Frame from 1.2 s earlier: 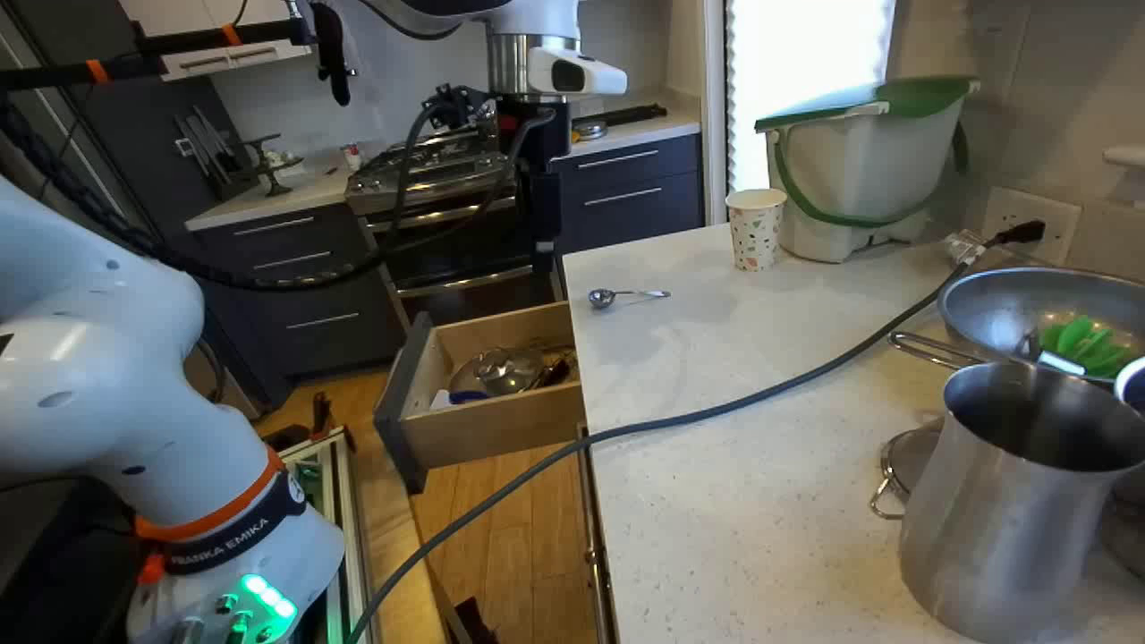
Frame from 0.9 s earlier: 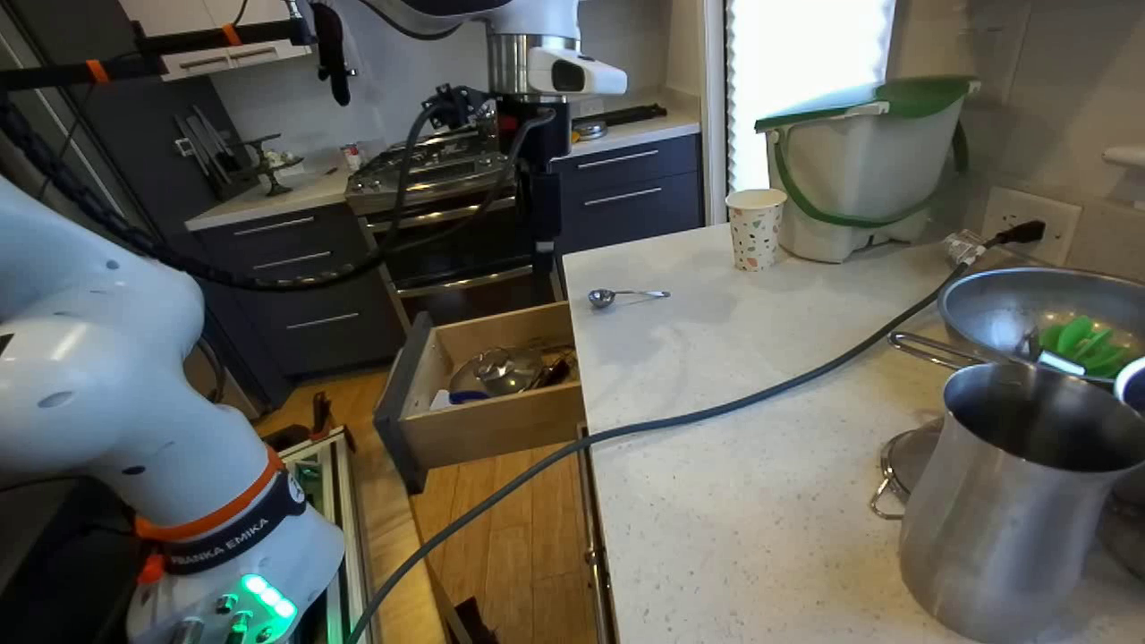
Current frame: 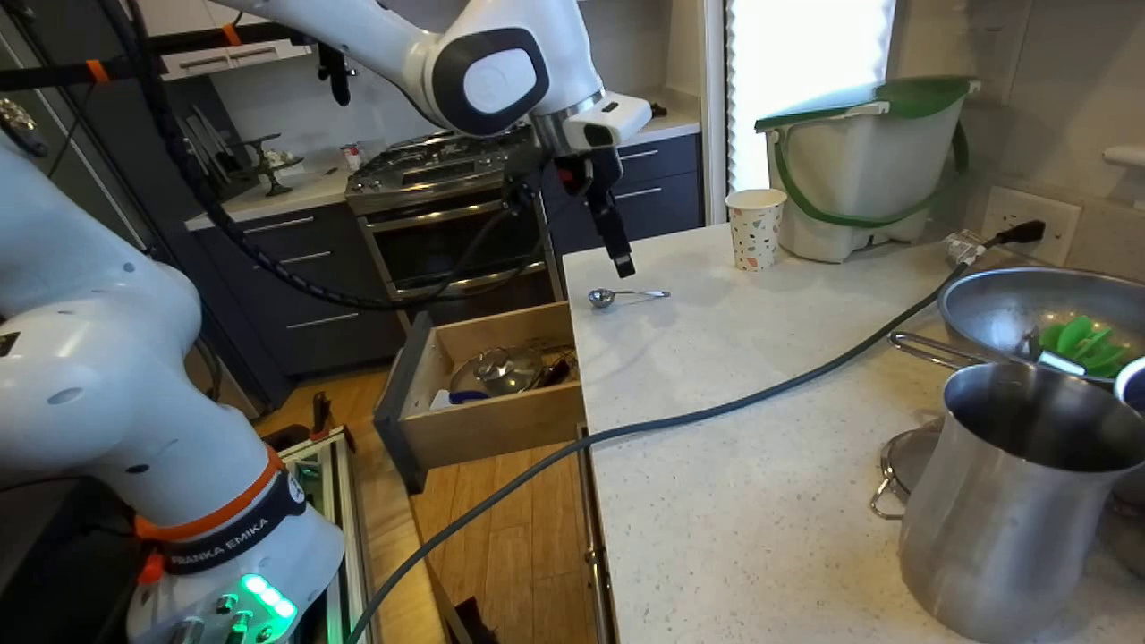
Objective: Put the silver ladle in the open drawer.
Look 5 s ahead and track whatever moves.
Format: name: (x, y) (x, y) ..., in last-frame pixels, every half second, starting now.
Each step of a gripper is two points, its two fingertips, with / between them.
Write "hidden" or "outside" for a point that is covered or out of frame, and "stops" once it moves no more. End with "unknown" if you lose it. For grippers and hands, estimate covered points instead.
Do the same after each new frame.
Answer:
small silver ladle: (619, 295) (619, 295) (616, 293) (595, 282) (551, 274) (507, 294) (512, 322) (522, 341) (531, 356) (528, 368) (528, 368)
gripper: (629, 275)/(617, 246) (640, 307)/(628, 277) (641, 299)/(636, 287) (615, 293)/(615, 292) (565, 273)/(565, 272) (518, 300)/(518, 299) (527, 327)/(527, 326) (540, 356)/(541, 355) (547, 367)/(547, 366) (544, 366)/(555, 352) (527, 339)/(545, 313)

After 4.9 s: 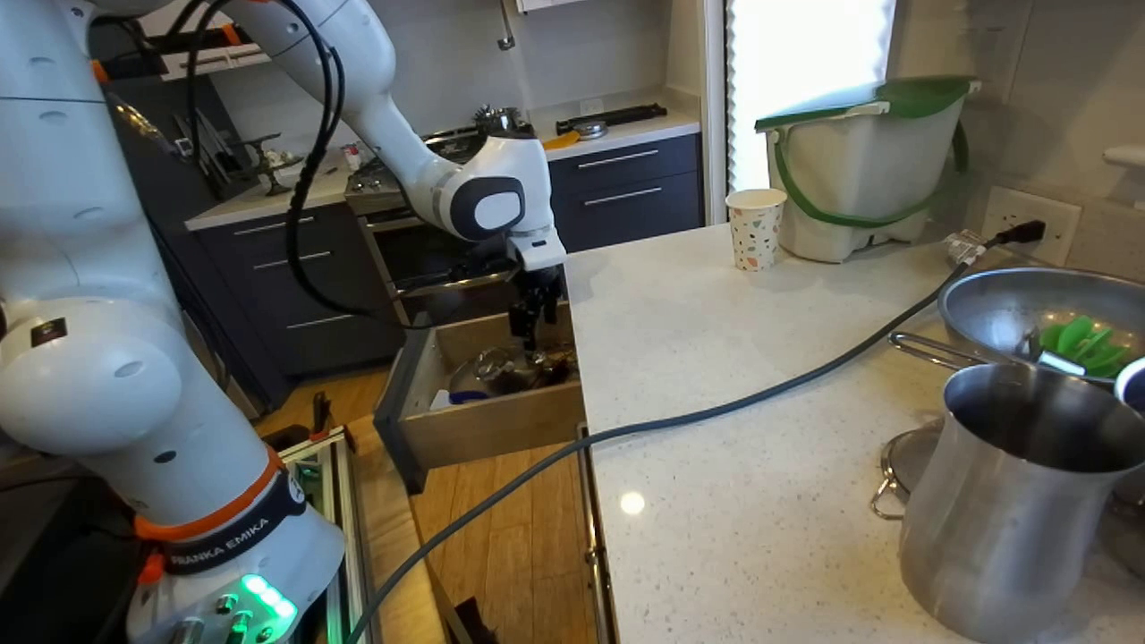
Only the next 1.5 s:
gripper: (533, 350)/(551, 326) (519, 311)/(530, 289) (513, 264)/(515, 249) (508, 223)/(508, 213)

